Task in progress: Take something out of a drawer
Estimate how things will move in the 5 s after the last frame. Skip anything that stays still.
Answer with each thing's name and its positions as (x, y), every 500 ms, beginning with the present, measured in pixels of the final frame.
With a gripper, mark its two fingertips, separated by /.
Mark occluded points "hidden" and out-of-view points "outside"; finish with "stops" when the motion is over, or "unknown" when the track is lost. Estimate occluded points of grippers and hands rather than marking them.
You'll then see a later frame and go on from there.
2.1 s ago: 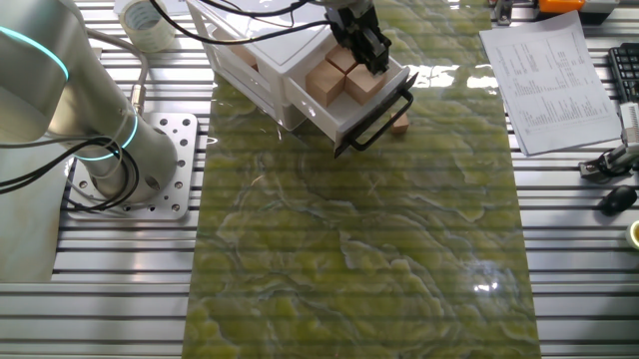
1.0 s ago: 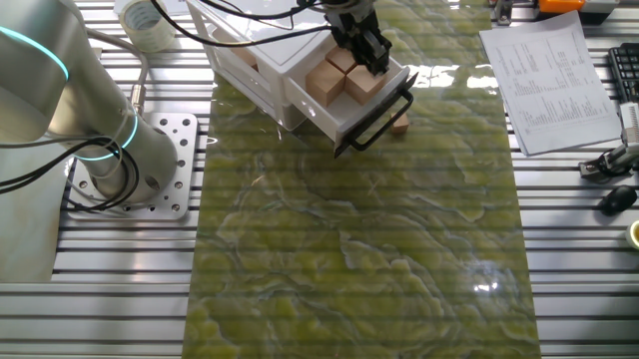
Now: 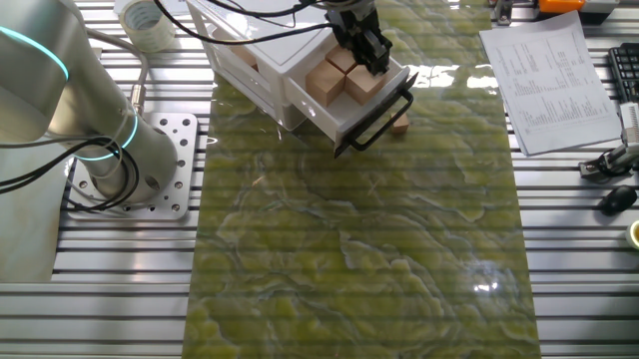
gripper: (359, 58)/(374, 72) (359, 58)/(374, 72) (358, 58)/(374, 72) (358, 58)/(373, 72) (359, 55)/(375, 69) (357, 51)/(373, 66) (360, 44)/(376, 58) (370, 48)/(371, 49) stops

